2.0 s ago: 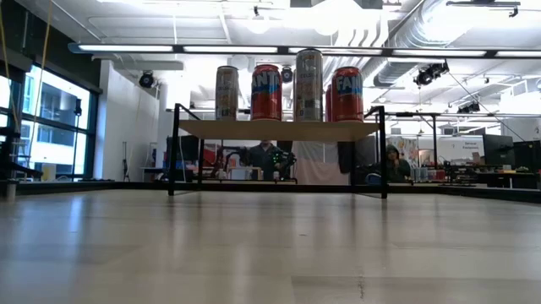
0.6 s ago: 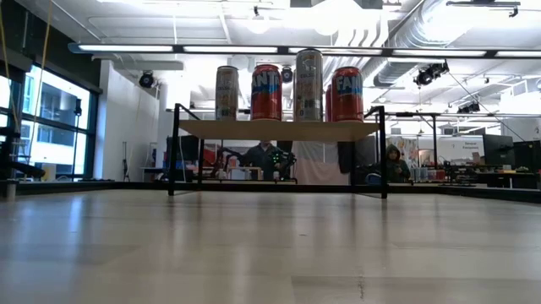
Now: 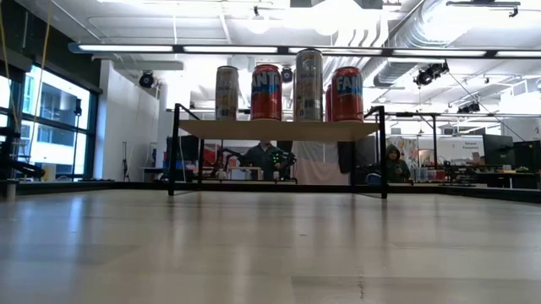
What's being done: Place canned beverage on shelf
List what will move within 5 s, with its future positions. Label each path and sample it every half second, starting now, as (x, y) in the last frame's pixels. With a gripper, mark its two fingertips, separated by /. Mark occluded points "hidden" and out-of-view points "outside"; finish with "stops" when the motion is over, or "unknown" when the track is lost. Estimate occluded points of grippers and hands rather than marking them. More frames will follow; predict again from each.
tall silver beverage can: hidden hidden hidden hidden hidden hidden hidden (96, 19) (138, 5) (179, 0) (213, 0)
robot's left gripper: outside outside outside outside outside outside outside (64, 24)/outside outside outside outside

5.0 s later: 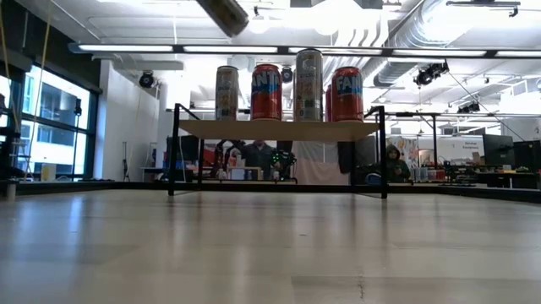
tall silver beverage can: (213, 0) (216, 31) (214, 53) (206, 64) (198, 74) (194, 80) (197, 81) (194, 82) (210, 99) (254, 110) (243, 170)
orange Fanta can: (266, 93) (266, 93) (266, 93) (266, 93) (266, 93) (266, 93) (266, 93) (266, 93) (269, 92) (280, 91) (280, 91)
robot's left gripper: outside (209, 33)/(212, 23) (198, 53)/(199, 44) (190, 64)/(190, 56) (186, 73)/(186, 66) (187, 73)/(187, 66) (190, 74)/(190, 67) (189, 74)/(190, 68) (189, 74)/(190, 68) (191, 72)/(192, 69) (196, 45)/(195, 37)
robot's right gripper: outside outside outside outside outside outside outside outside outside outside outside/(325, 9)

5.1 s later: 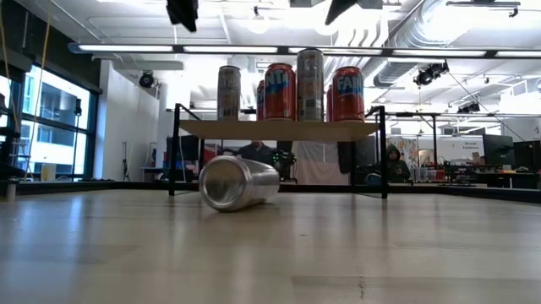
tall silver beverage can: (241, 182) (261, 183) (277, 184) (292, 184) (289, 184) (216, 55) hidden hidden hidden hidden hidden
robot's left gripper: (194, 35)/(193, 26) outside outside outside outside outside outside outside outside outside outside
robot's right gripper: (293, 6)/(325, 29) (280, 85)/(331, 106) (276, 140)/(323, 163) (276, 178)/(321, 199) (279, 181)/(309, 195) (205, 49)/(228, 75) outside outside outside outside outside

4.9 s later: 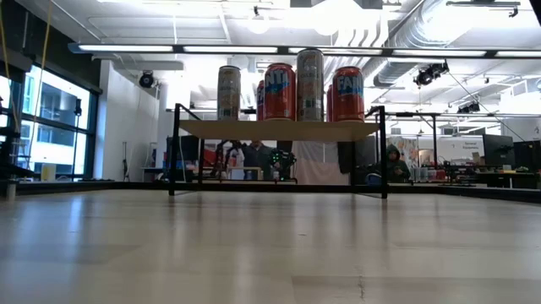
tall silver beverage can: hidden hidden hidden hidden hidden (213, 47) (209, 65) (209, 78) (216, 81) stops
robot's left gripper: outside outside outside outside (212, 1)/outside (211, 49)/(233, 44) (203, 87)/(227, 86) (201, 100)/(224, 98) (209, 106)/(232, 107) (215, 107)/(240, 108) (211, 96)/(235, 98)

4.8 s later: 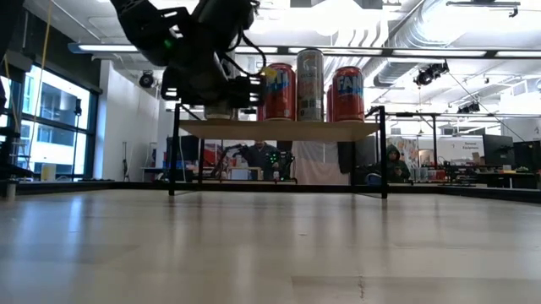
robot's left gripper: (212, 100)/(237, 102) (214, 102)/(239, 103) (218, 103)/(242, 103) (212, 98)/(235, 100) (212, 89)/(235, 90) (212, 78)/(235, 76) (217, 66)/(239, 64) (217, 65)/(239, 63) (218, 59)/(240, 57) (218, 46)/(241, 45) (199, 14)/(221, 12)

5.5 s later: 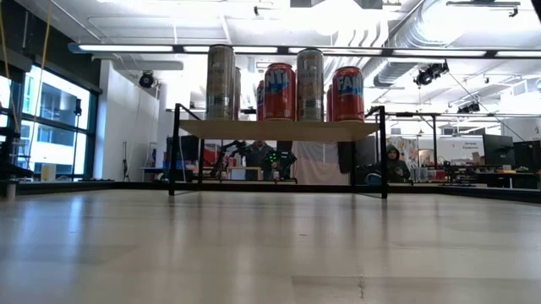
robot's right gripper: outside (209, 34)/(232, 40) (213, 50)/(226, 55) (234, 90)/(234, 91) (206, 121)/(206, 121) (218, 105)/(218, 105) (216, 98)/(216, 98) (218, 101)/(218, 101) (218, 103)/(218, 103) (218, 101)/(218, 101) (228, 99)/(228, 99)

